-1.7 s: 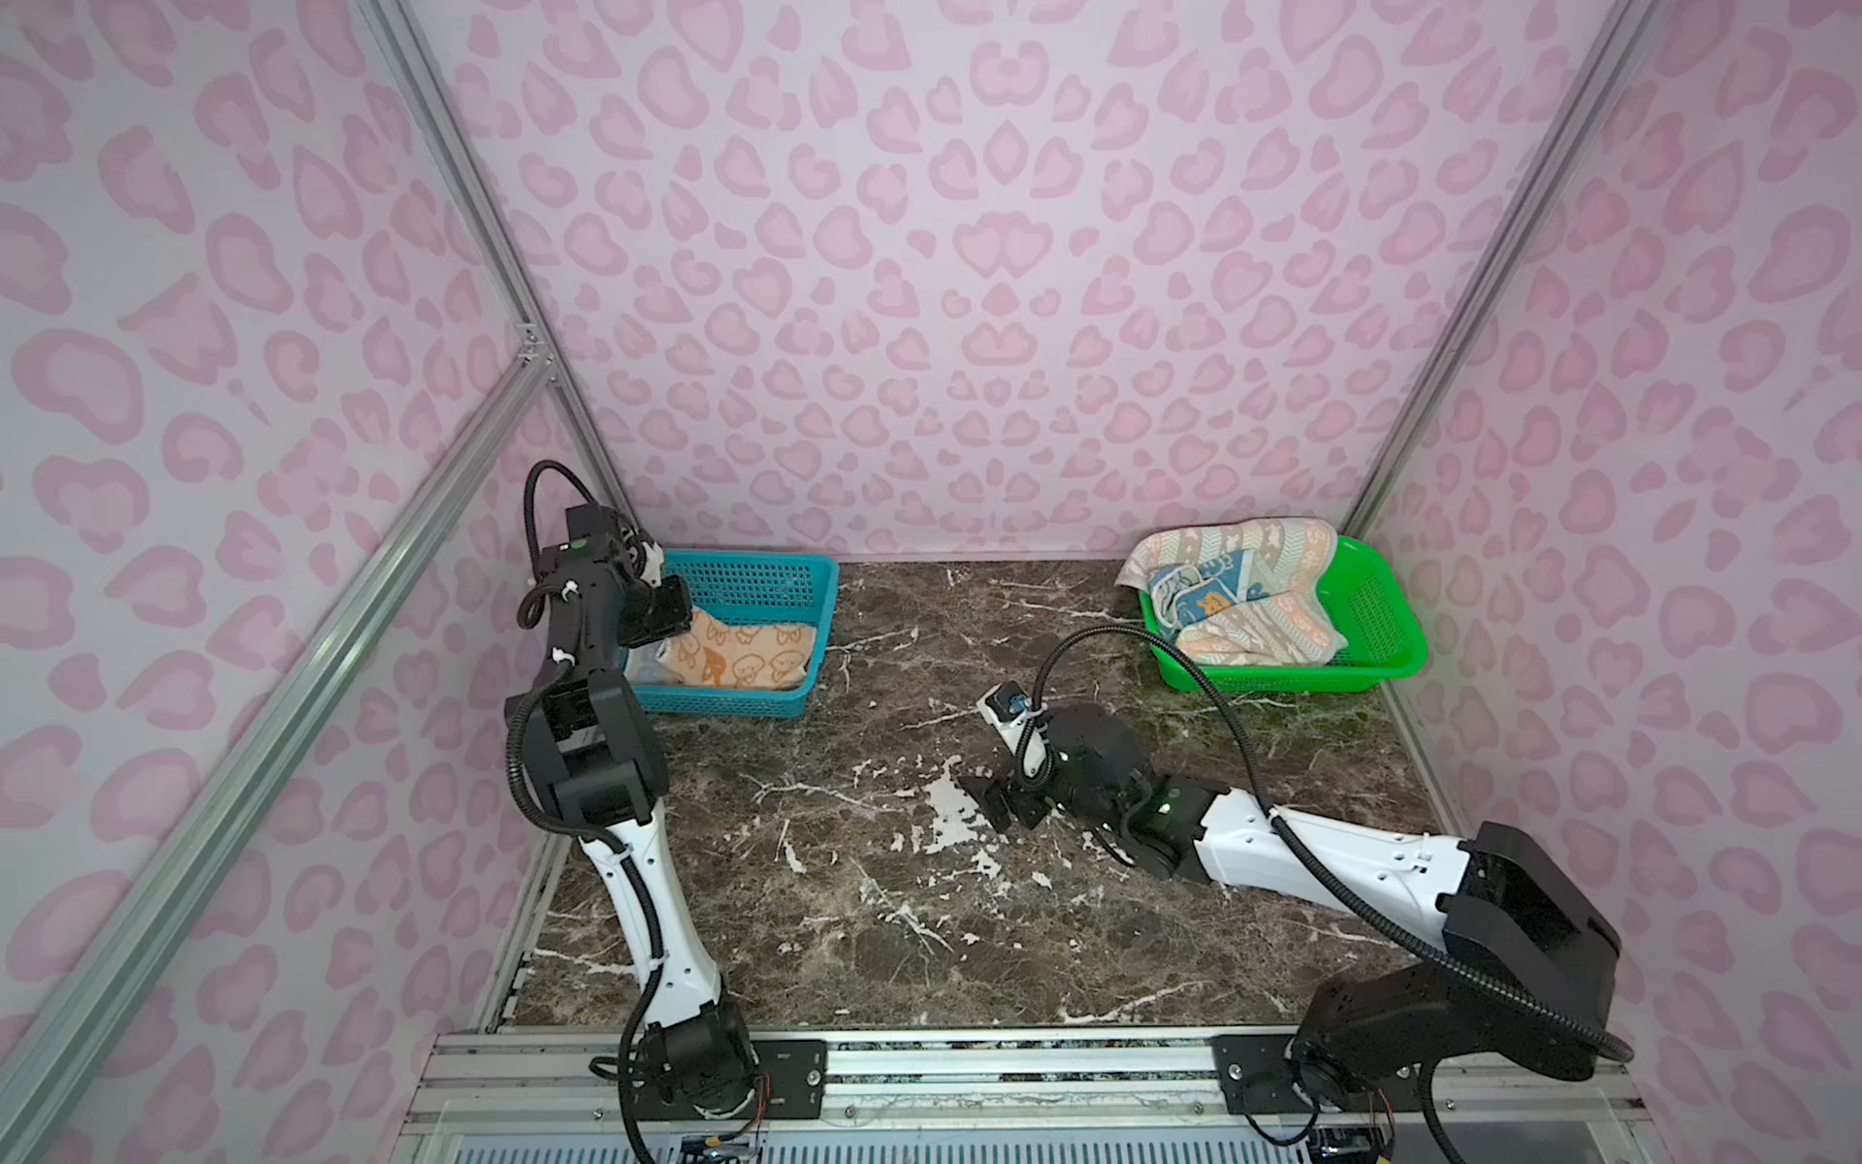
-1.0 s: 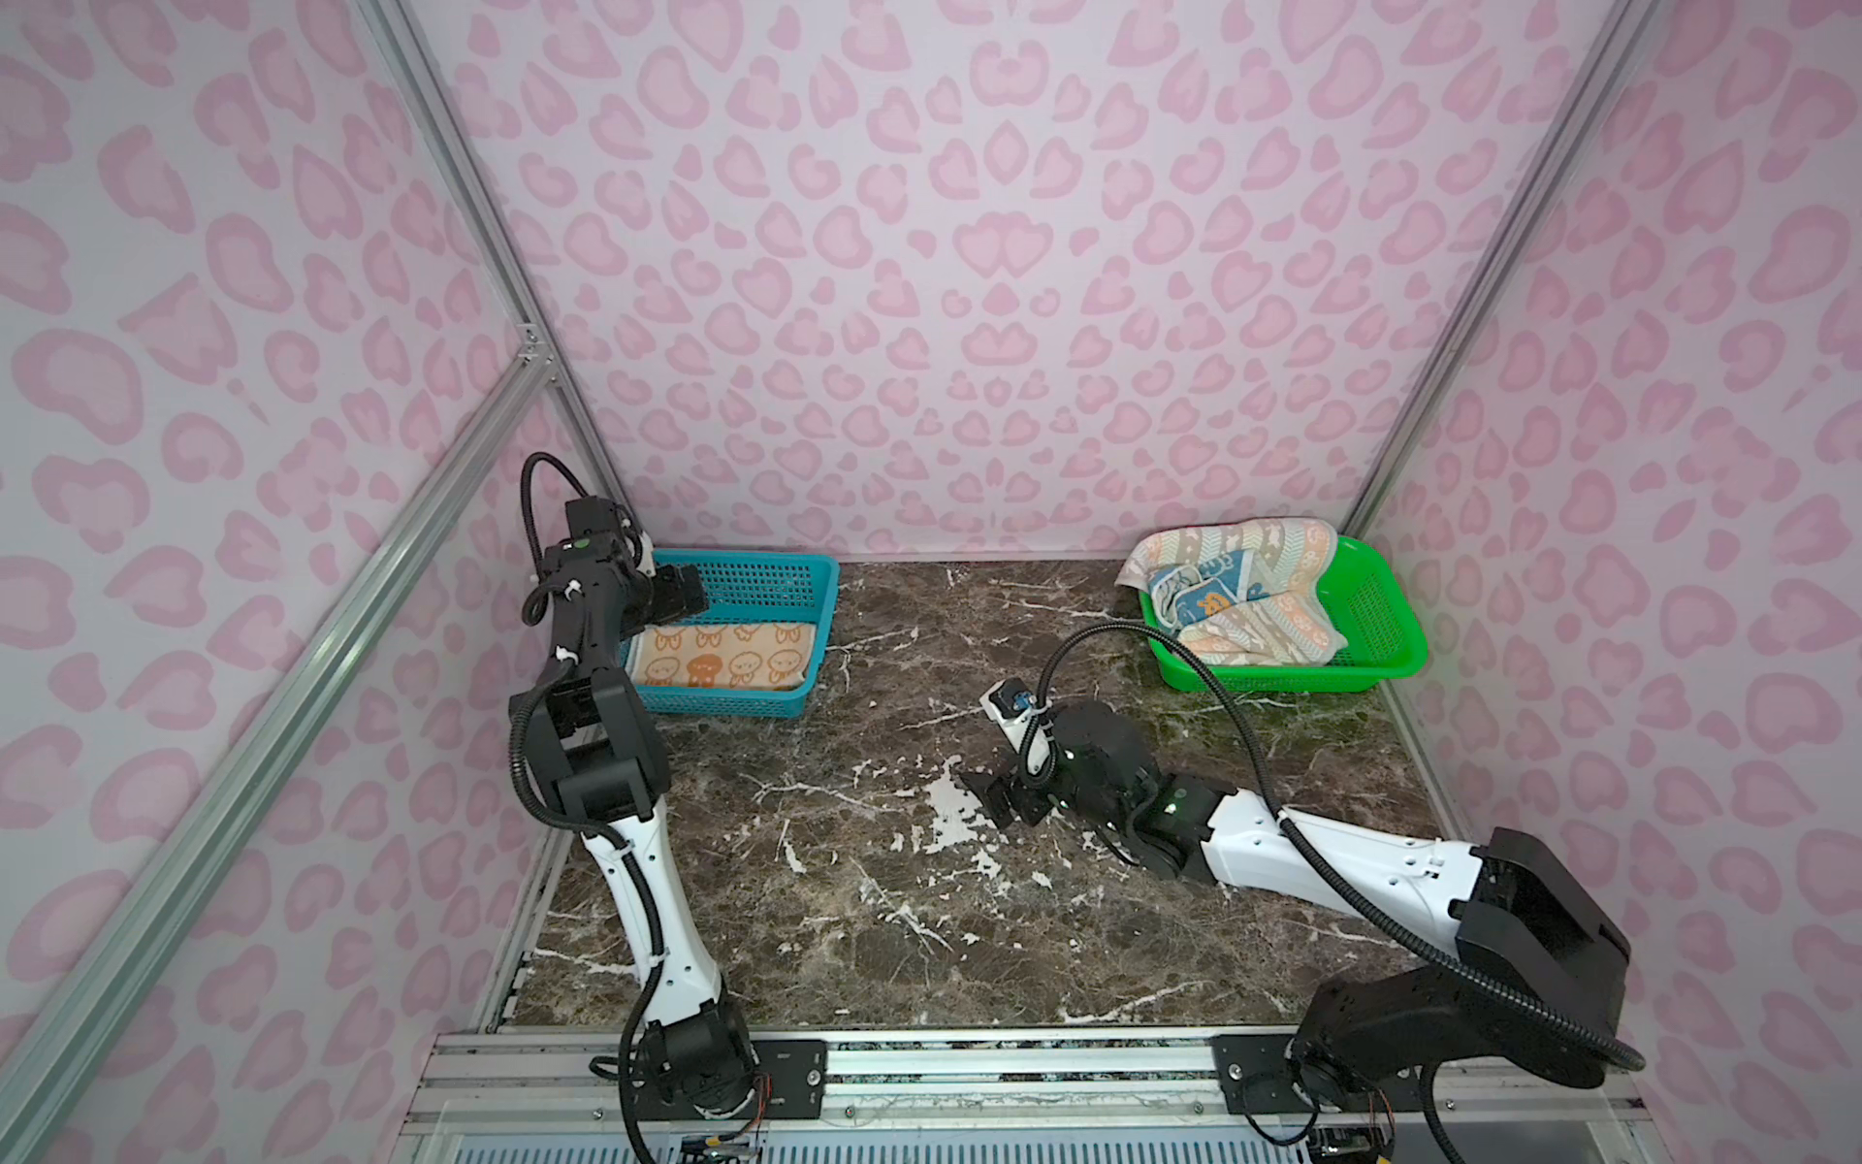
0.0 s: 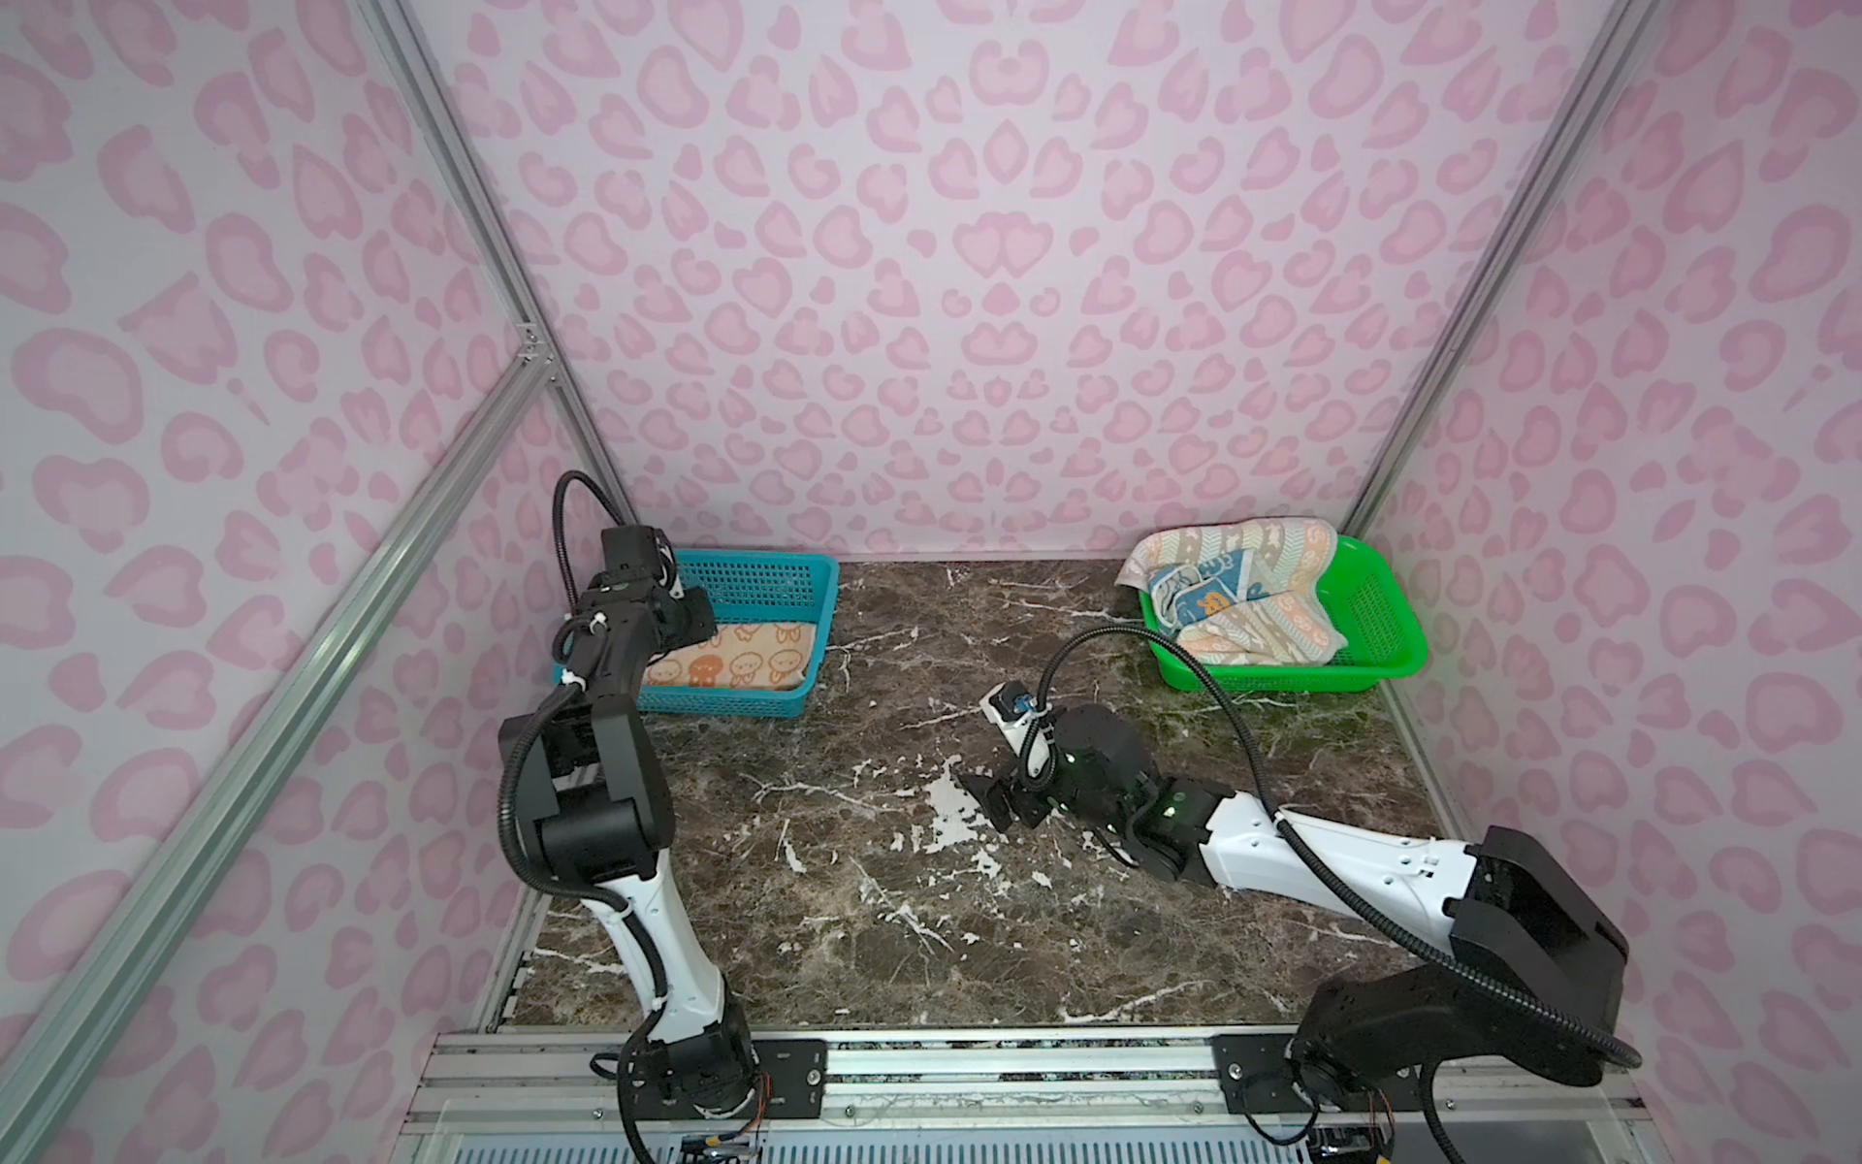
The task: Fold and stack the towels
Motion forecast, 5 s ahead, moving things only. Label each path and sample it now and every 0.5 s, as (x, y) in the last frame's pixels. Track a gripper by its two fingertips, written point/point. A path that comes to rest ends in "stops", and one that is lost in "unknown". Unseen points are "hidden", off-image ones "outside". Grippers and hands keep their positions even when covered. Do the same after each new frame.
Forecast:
blue rabbit-print towel: (1207, 591) (1207, 591) (1207, 591) (1207, 591) hidden hidden (998, 643) (1007, 799) (1010, 838) stops
robot's left gripper: (680, 622)/(697, 617) (708, 614)/(708, 614) (789, 696)/(789, 696) (827, 753)/(833, 751) (834, 768)/(841, 767) (840, 739)/(846, 739) (832, 699)/(839, 697) (829, 707)/(837, 706) (875, 784)/(901, 780) (920, 906)/(962, 902) (937, 944)/(977, 942)
robot's right gripper: (961, 777)/(1014, 725) (989, 737)/(1049, 694) (1145, 633)/(1208, 627) (1158, 604)/(1194, 609) (1152, 598)/(1160, 600) (1187, 548)/(1188, 548) (1071, 508)/(1072, 508) (1090, 690)/(1120, 696) (1118, 686)/(1155, 687) (1105, 748)/(1150, 741) (1129, 767)/(1180, 760)

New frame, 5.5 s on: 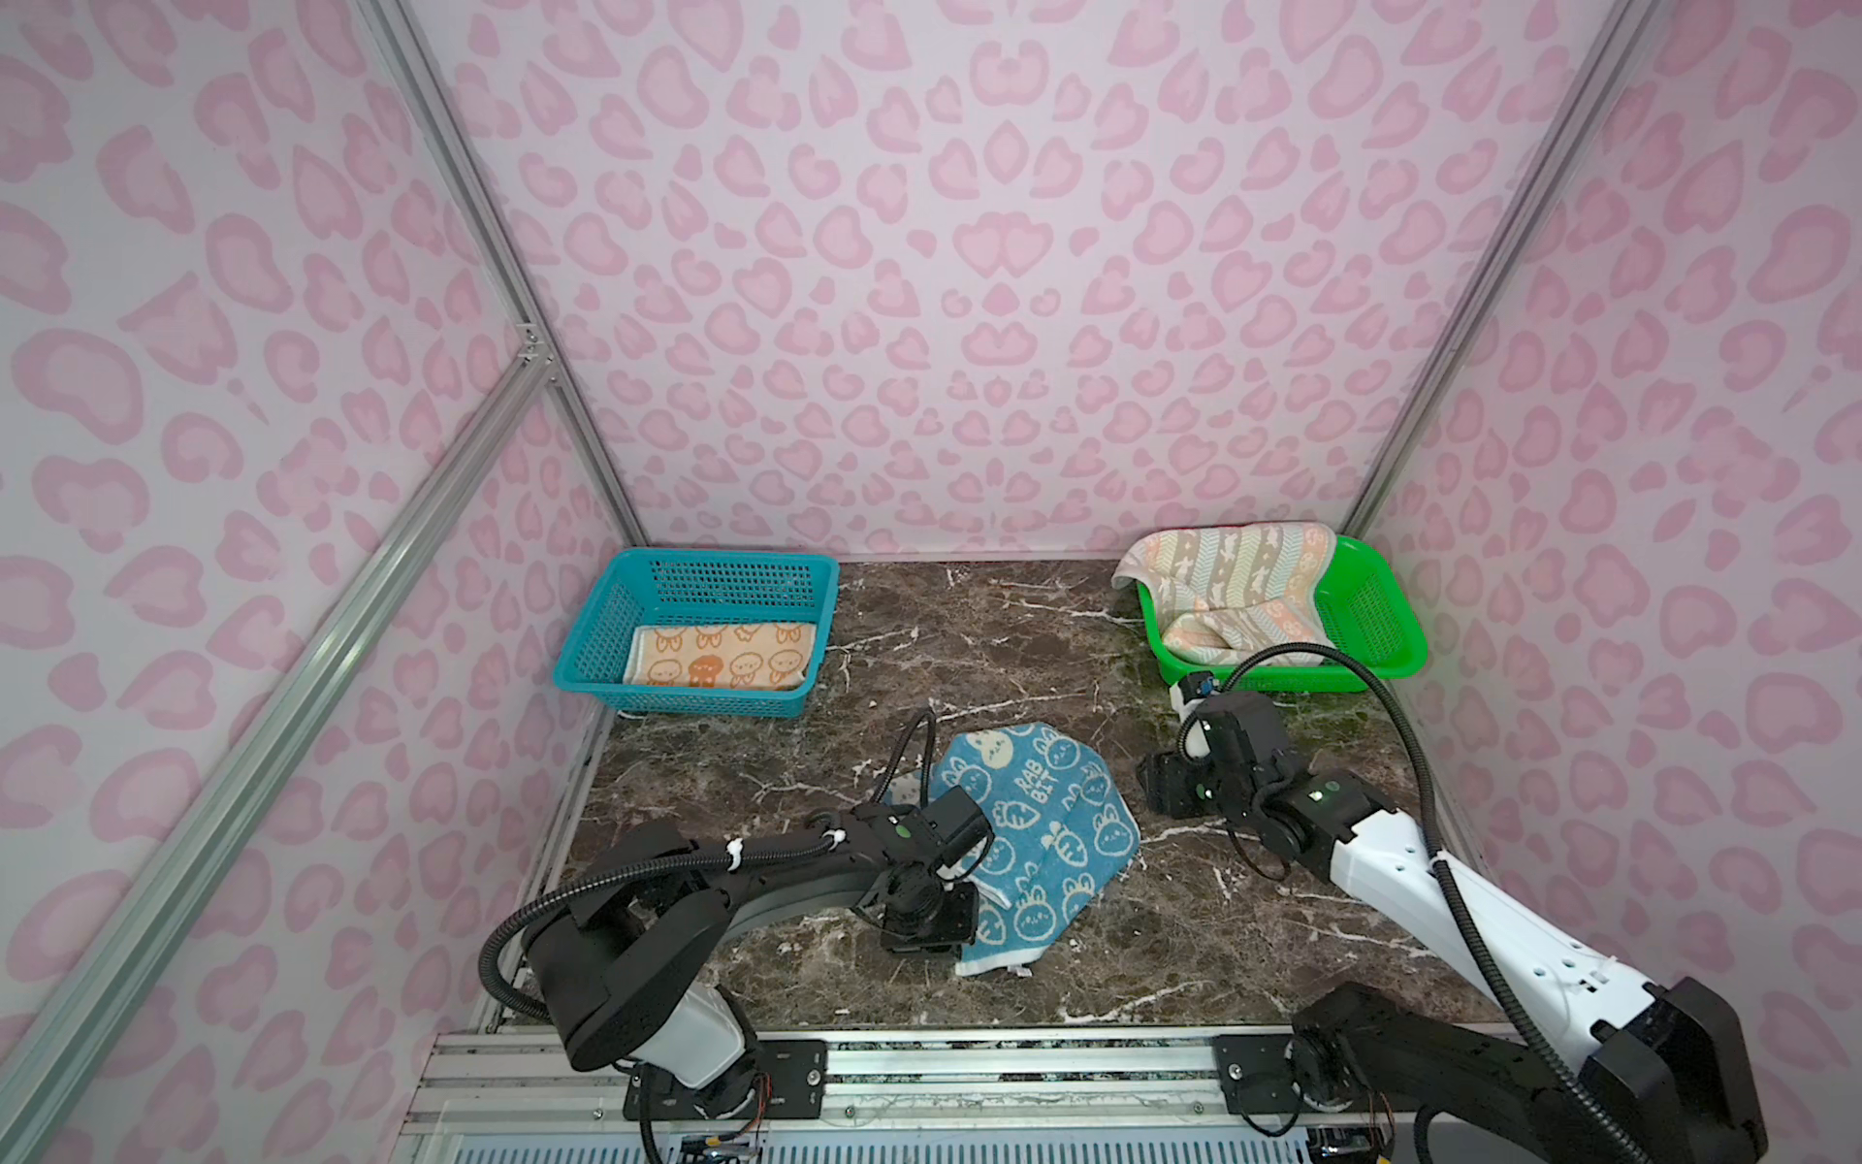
blue rabbit-print towel: (1030, 838) (1032, 807) (1042, 782) (1028, 766) (1007, 753) (986, 739) stops
robot's left gripper: (959, 955)/(959, 955) (945, 851)/(945, 851) (946, 760)/(946, 760) (951, 714)/(951, 714) (948, 712)/(948, 712) (934, 719)/(934, 719) (933, 787)/(933, 787) (921, 788)/(921, 788) stops
robot's right gripper: (1138, 772)/(1189, 766) (1141, 771)/(1190, 768) (1116, 770)/(1161, 768) (1063, 871)/(1103, 847) (1023, 856)/(1049, 831) (1025, 790)/(1026, 789) (1039, 743)/(1054, 734) (1050, 755)/(1087, 758) (1025, 770)/(1046, 800) (1015, 772)/(1027, 806) (1019, 767)/(1026, 787)

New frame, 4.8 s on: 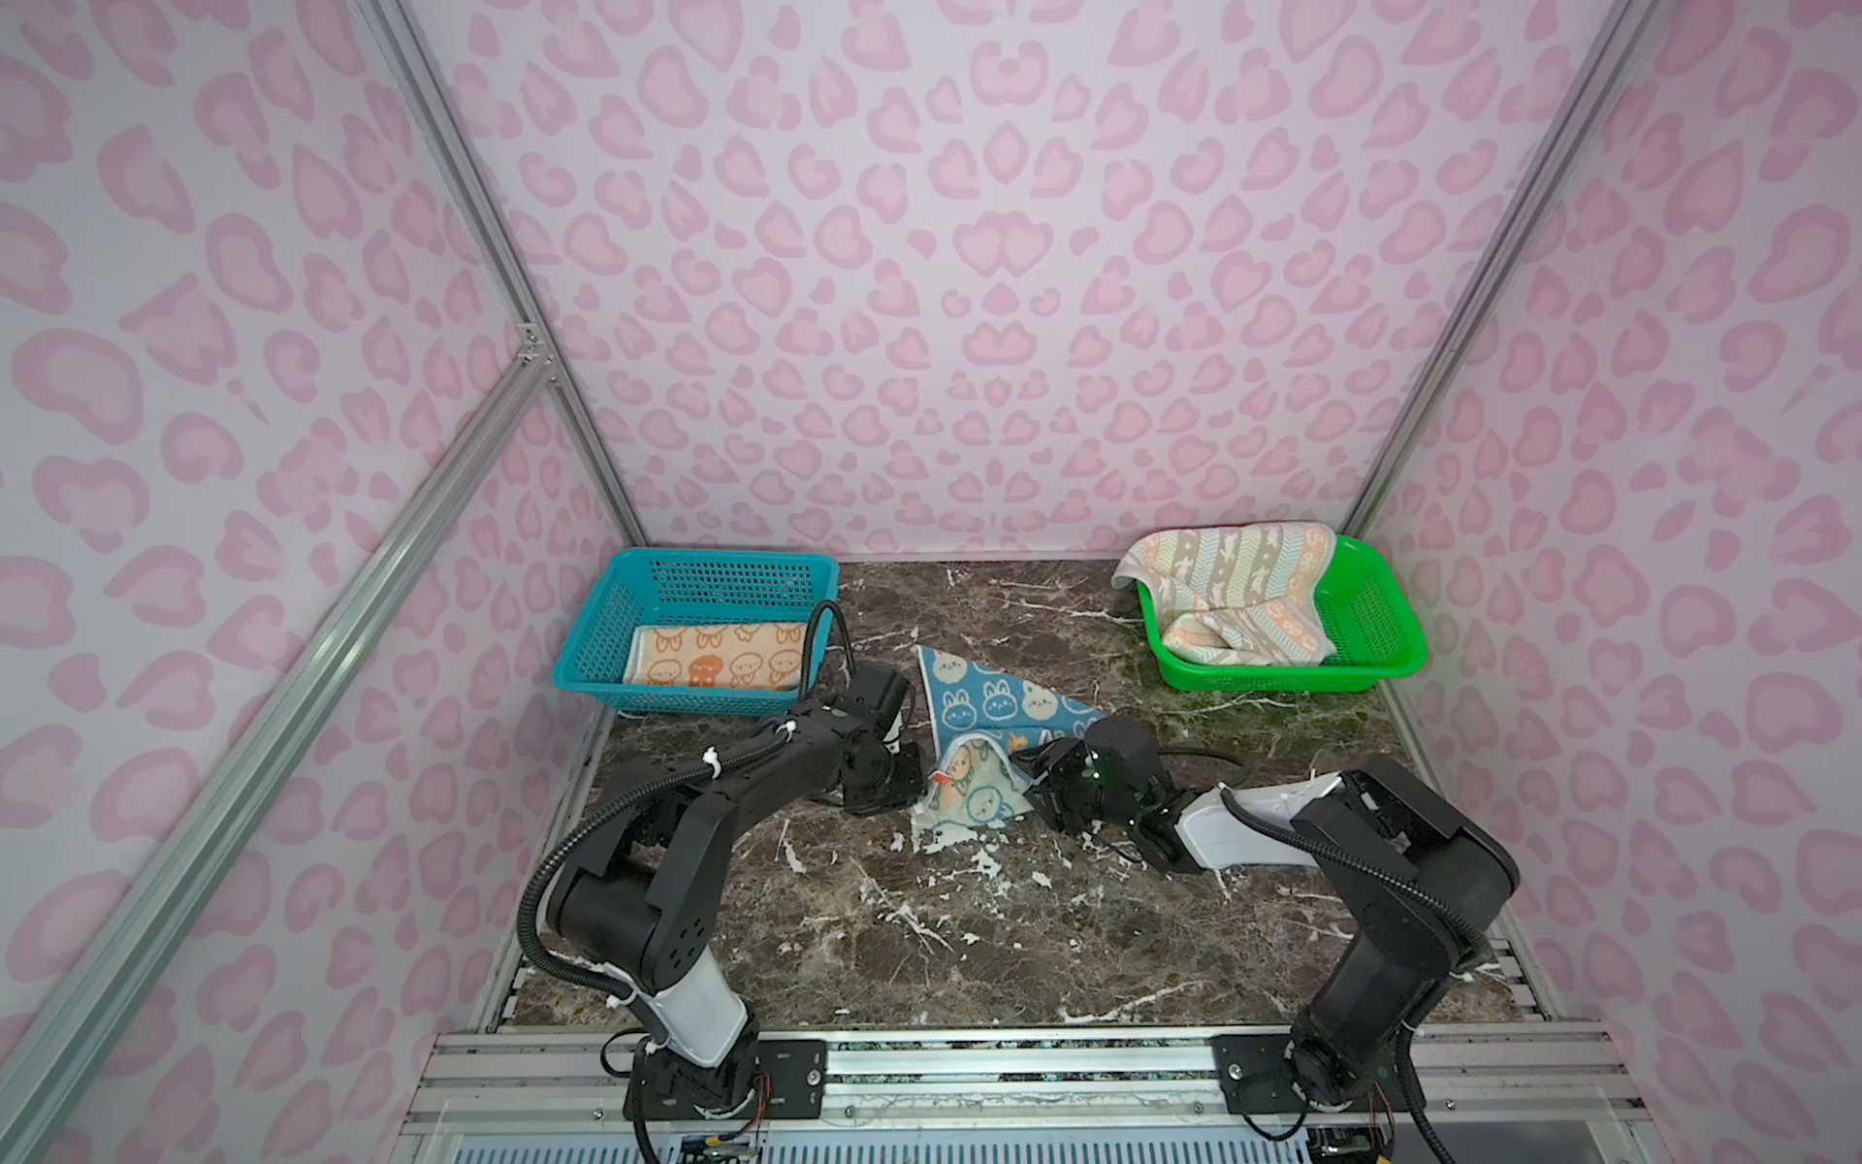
blue rabbit-print towel: (995, 742) (995, 742) (1012, 733) (1012, 657) (1027, 666) (1039, 725) (1034, 741) (1033, 764) (1035, 775) stops
robot's left gripper: (916, 793)/(916, 793) (917, 792)/(917, 792) (922, 742)/(922, 742) (909, 571)/(909, 571) (879, 599)/(879, 599) (912, 580)/(912, 580) (927, 601)/(927, 601) (932, 727)/(932, 727) (943, 795)/(943, 795) (944, 827)/(944, 827) (952, 810)/(952, 810)
robot's right gripper: (1012, 757)/(1023, 789) (1037, 746)/(1038, 749) (1074, 676)/(1075, 677) (1135, 539)/(1136, 539) (1203, 568)/(1205, 568) (1159, 550)/(1160, 550) (1111, 585)/(1112, 585) (1117, 726)/(1119, 726) (1126, 791)/(1128, 792) (1126, 820)/(1128, 821) (1125, 802)/(1127, 802)

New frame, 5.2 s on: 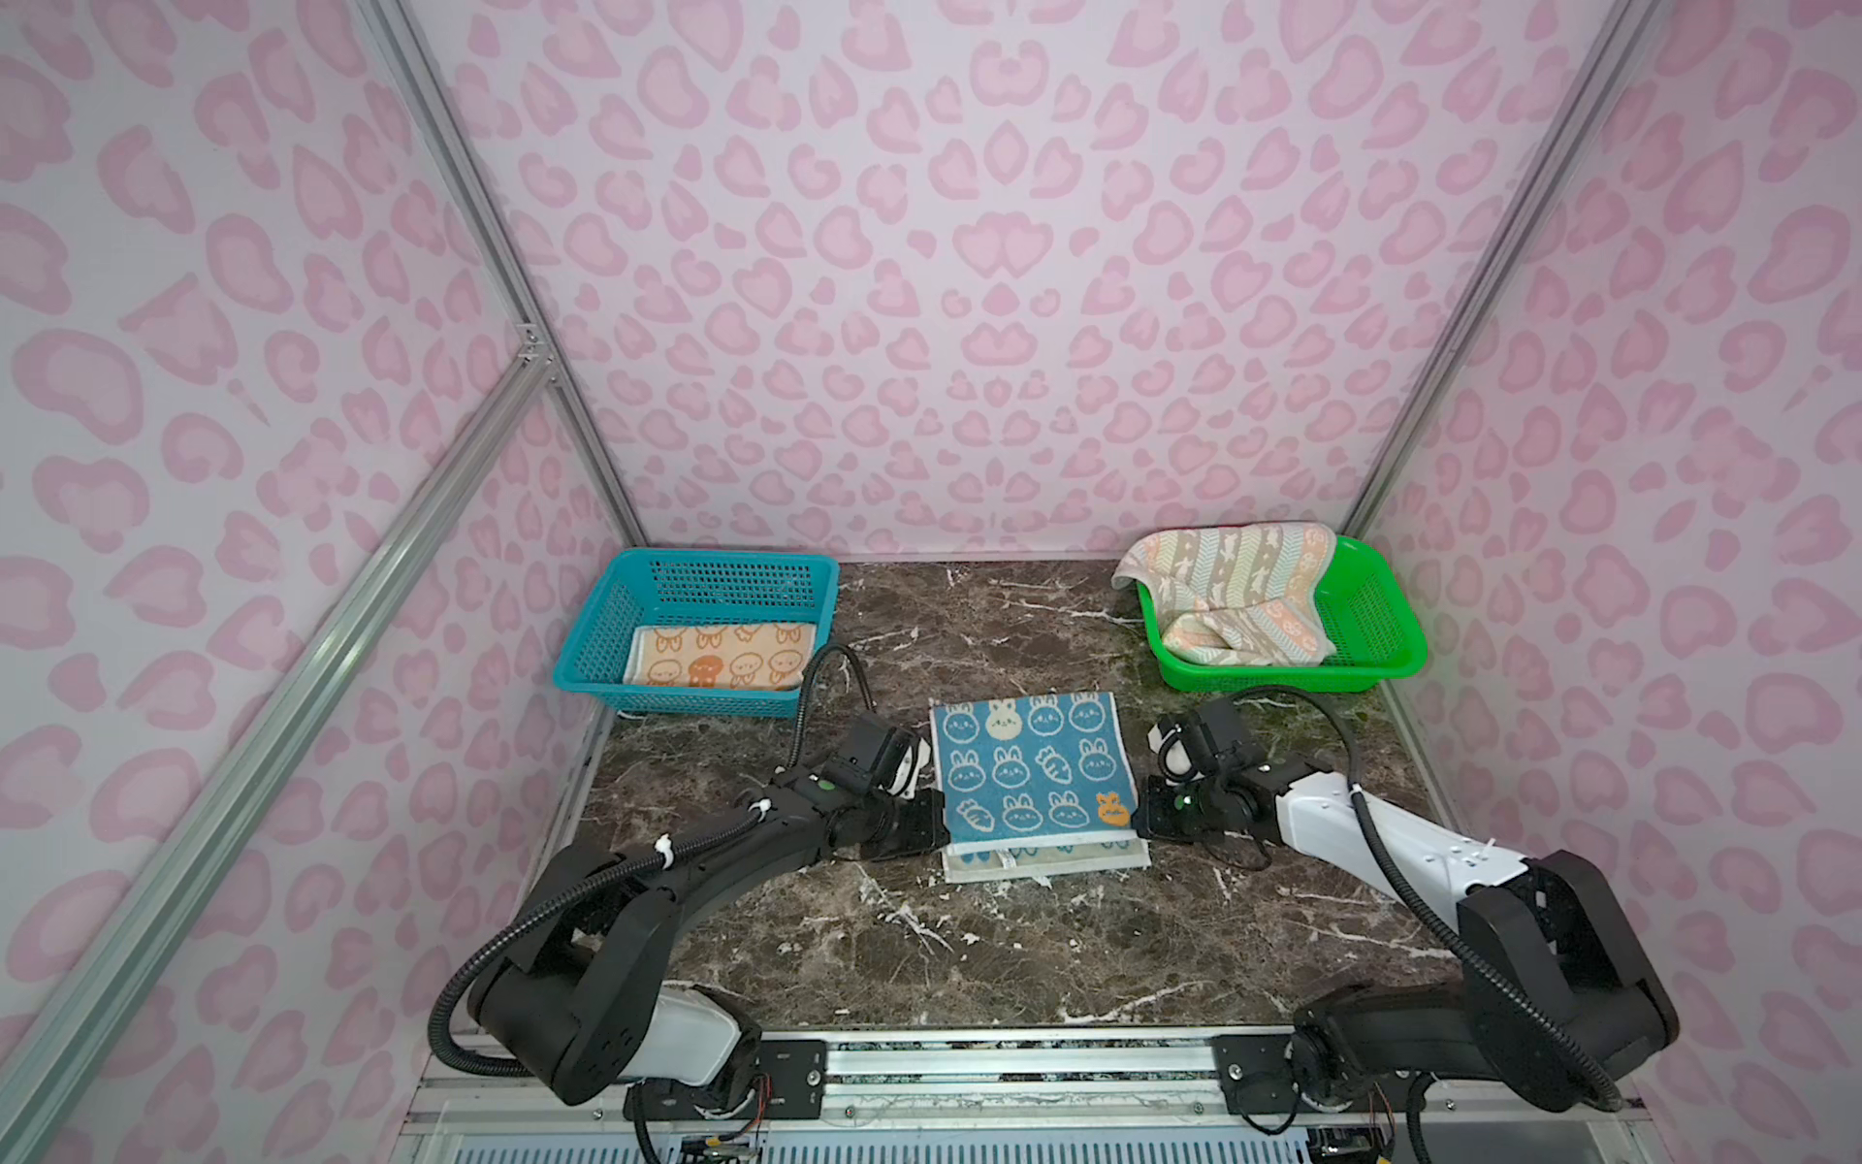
robot's left gripper: (949, 833)/(949, 833) (947, 861)/(947, 861) (930, 829)/(951, 827) (959, 823)/(959, 823) (940, 850)/(940, 850) (912, 751)/(944, 746) (922, 722)/(948, 717) (927, 730)/(948, 726) (916, 725)/(943, 720) (934, 725)/(940, 723) (916, 725)/(941, 720)
robot's right gripper: (1133, 823)/(1134, 823) (1123, 850)/(1126, 850) (1135, 844)/(1154, 845) (1110, 834)/(1117, 834) (1093, 866)/(1099, 865) (1096, 750)/(1115, 754) (1094, 724)/(1115, 729) stops

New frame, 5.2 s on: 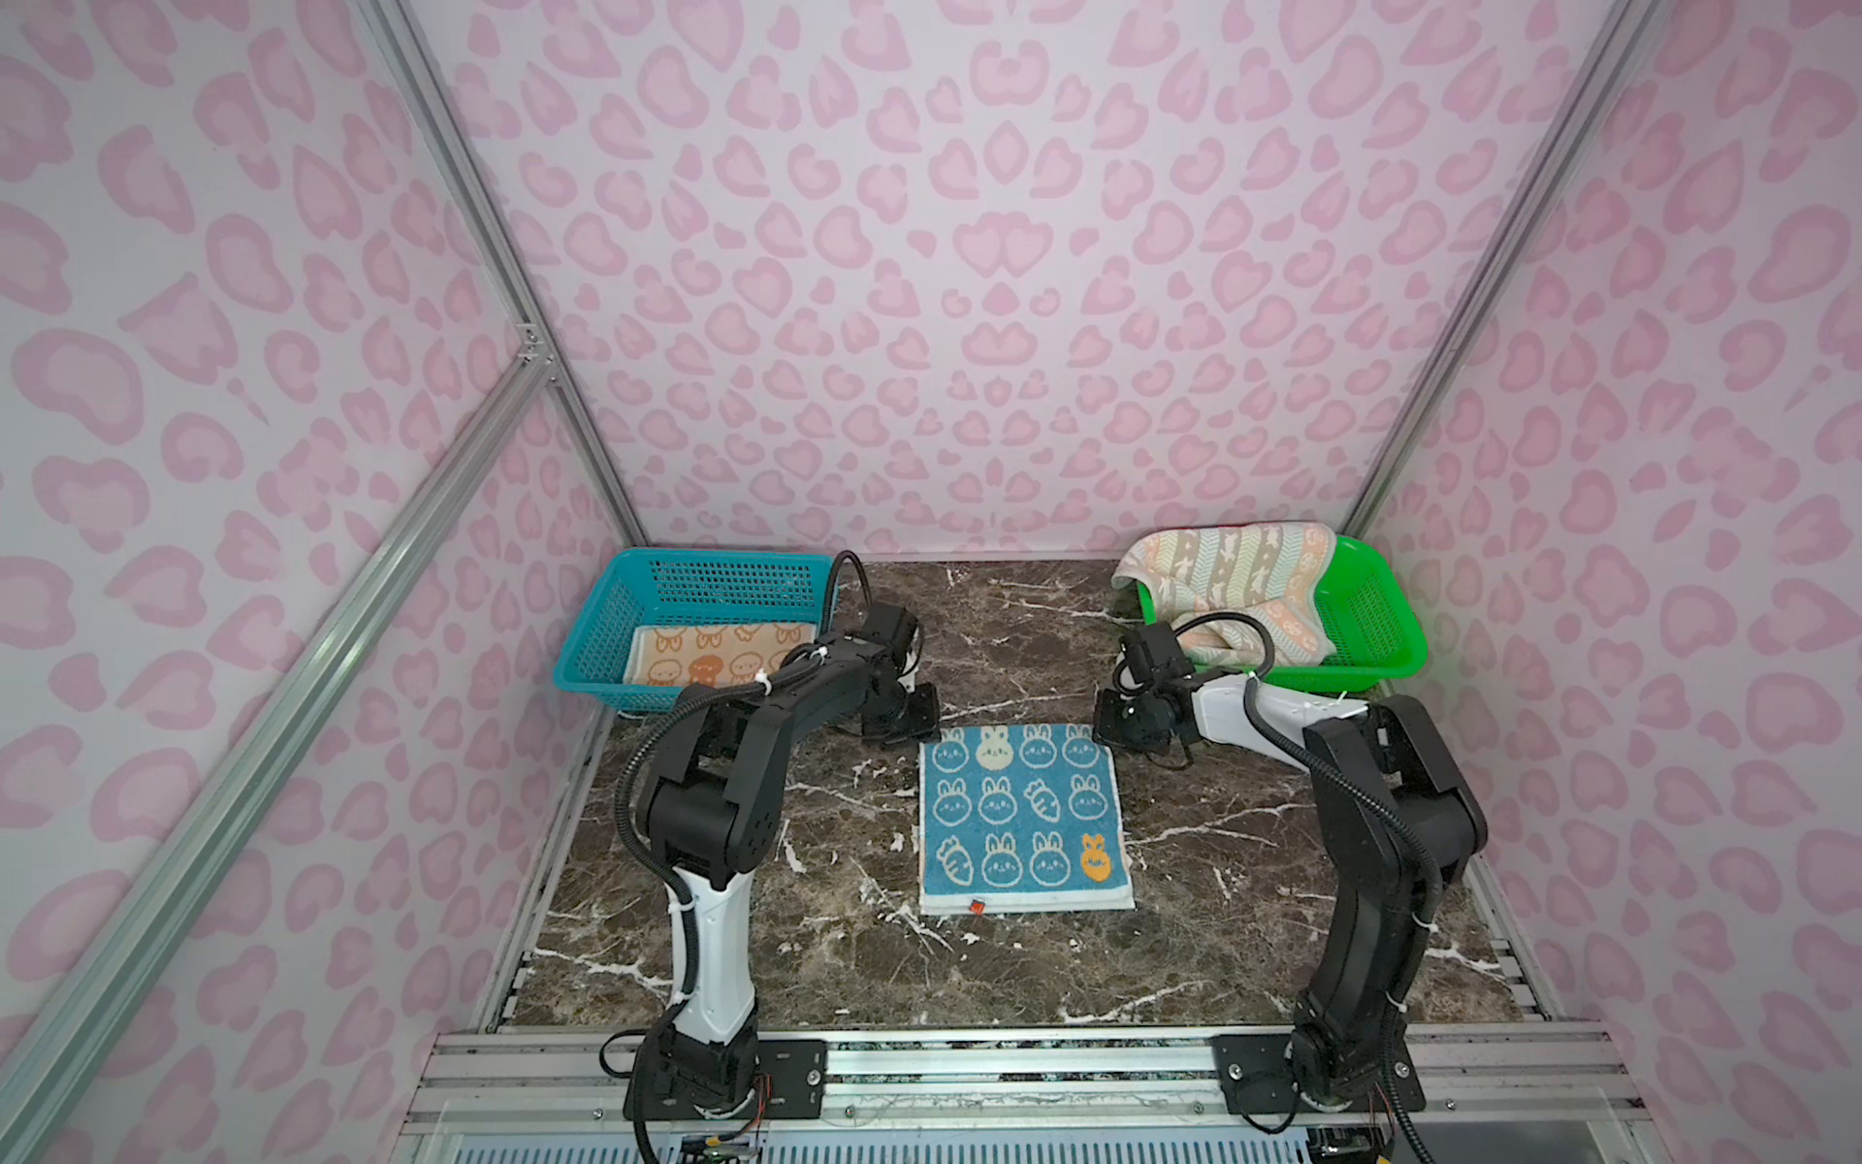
blue rabbit-print towel: (1024, 818) (1022, 811) (1019, 805) (1018, 821) (1018, 844) (1018, 847) (1017, 847) (1014, 847) stops
robot's left gripper: (921, 737)/(941, 732) (935, 728)/(935, 728) (937, 716)/(937, 716) (930, 766)/(930, 766) (927, 819)/(927, 819) (915, 849)/(925, 847) (908, 823)/(935, 819) (923, 881)/(926, 880) (884, 809)/(924, 800) (811, 846)/(869, 816) (834, 871)/(886, 834)
robot's right gripper: (1098, 734)/(1102, 735) (1101, 728)/(1102, 728) (1111, 723)/(1112, 723) (1123, 786)/(1124, 786) (1117, 843)/(1118, 843) (1117, 862)/(1127, 862) (1117, 840)/(1133, 839) (1102, 897)/(1112, 896) (1042, 864)/(1091, 822) (992, 904)/(1008, 847) (976, 895)/(985, 857)

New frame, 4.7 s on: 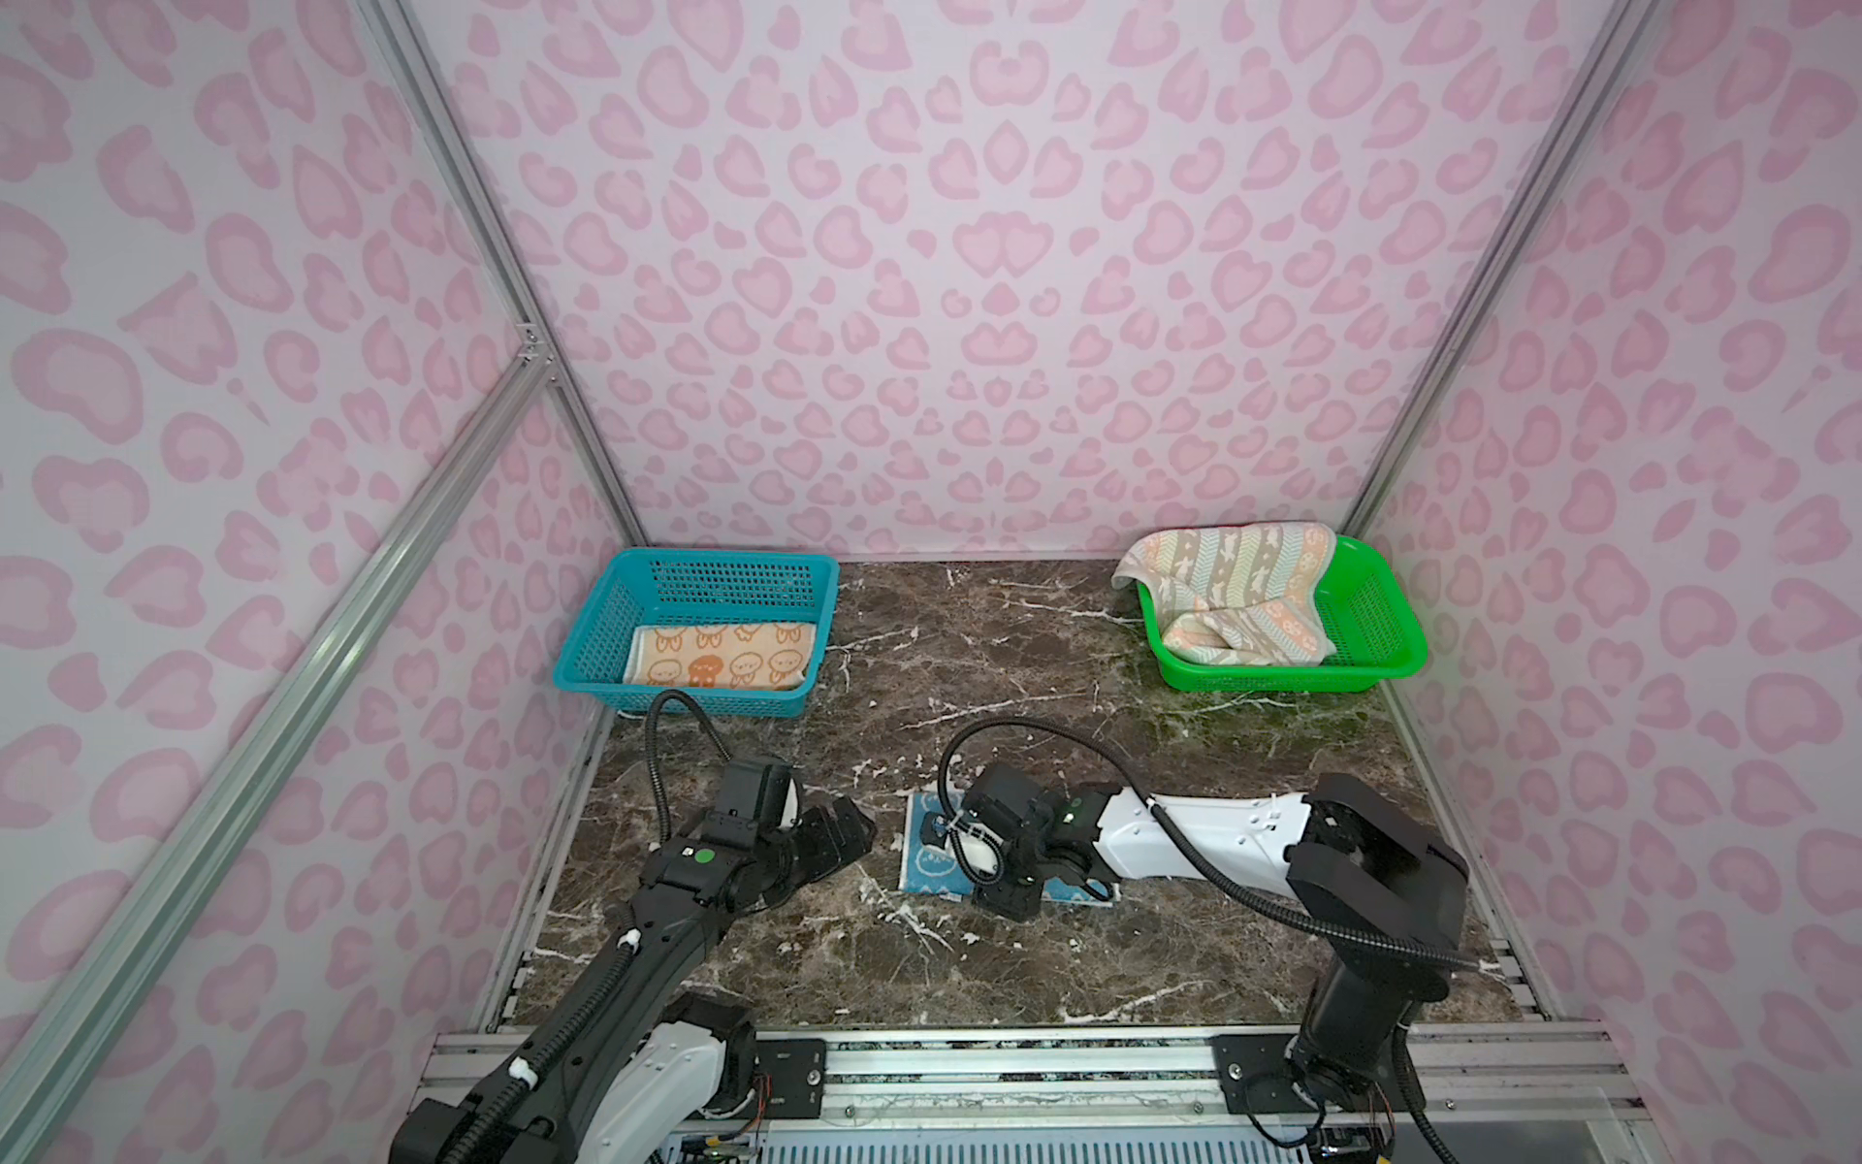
blue rabbit-print towel: (1010, 847) (998, 853) (1004, 850) (1004, 847) (990, 816) (904, 677) (815, 628) (748, 641) (729, 651) stops
robot's left gripper: (816, 861)/(872, 826) (853, 874)/(902, 836) (900, 854)/(939, 817) (926, 845)/(948, 824) (938, 799)/(939, 798) (892, 636)/(894, 635) (756, 596)/(757, 596) (682, 619)/(683, 619) (647, 615)/(695, 600) (624, 594)/(677, 576) (655, 609)/(709, 595)
robot's right gripper: (980, 903)/(993, 853) (975, 878)/(980, 859) (980, 863)/(985, 853) (980, 861)/(984, 851) (971, 850)/(999, 802) (978, 803)/(1031, 750) (976, 787)/(1032, 736) (974, 788)/(1029, 736) (975, 790)/(1029, 737) (974, 792)/(1028, 739) (982, 756)/(1041, 711)

